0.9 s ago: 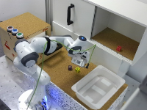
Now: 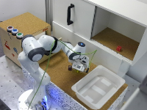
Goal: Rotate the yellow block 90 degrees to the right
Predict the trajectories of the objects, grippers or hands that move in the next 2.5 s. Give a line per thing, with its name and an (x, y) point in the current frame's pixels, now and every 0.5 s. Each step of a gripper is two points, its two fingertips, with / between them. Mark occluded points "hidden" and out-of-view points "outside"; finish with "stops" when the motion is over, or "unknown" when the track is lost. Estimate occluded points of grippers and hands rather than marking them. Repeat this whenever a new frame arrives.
yellow block: (78, 70) (78, 70) (78, 70) (77, 68) (77, 67) (76, 66)
gripper: (82, 69)/(74, 66) (81, 69)/(75, 66) (80, 68)/(77, 67) (80, 66)/(77, 64) (78, 64)/(77, 63) (78, 66)/(78, 64)

